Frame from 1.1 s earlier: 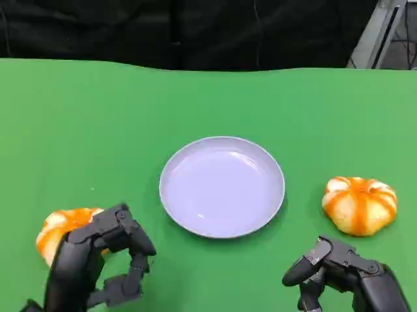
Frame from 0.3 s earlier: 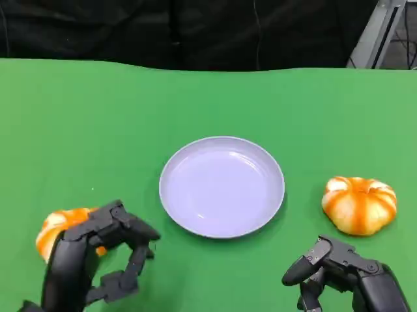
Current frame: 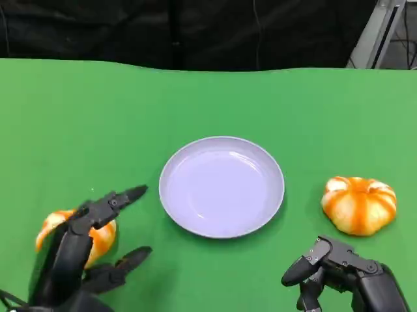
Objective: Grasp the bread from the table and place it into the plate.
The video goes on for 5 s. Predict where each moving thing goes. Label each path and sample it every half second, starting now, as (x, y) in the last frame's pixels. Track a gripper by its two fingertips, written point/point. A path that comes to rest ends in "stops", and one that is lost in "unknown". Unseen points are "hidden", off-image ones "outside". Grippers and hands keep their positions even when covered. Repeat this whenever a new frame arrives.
orange-striped round bread: (76, 239) (76, 239) (87, 236) (104, 231) (130, 198) (183, 170) (220, 183) (230, 205) stops
left gripper: (151, 249)/(147, 187) (115, 269)/(110, 192) (110, 263)/(108, 207) (128, 243)/(125, 216) (148, 212)/(149, 184) (197, 187)/(204, 155) (224, 194)/(240, 142) (219, 211)/(243, 139) (202, 216)/(221, 146) (184, 223)/(189, 173) (159, 235)/(173, 217)

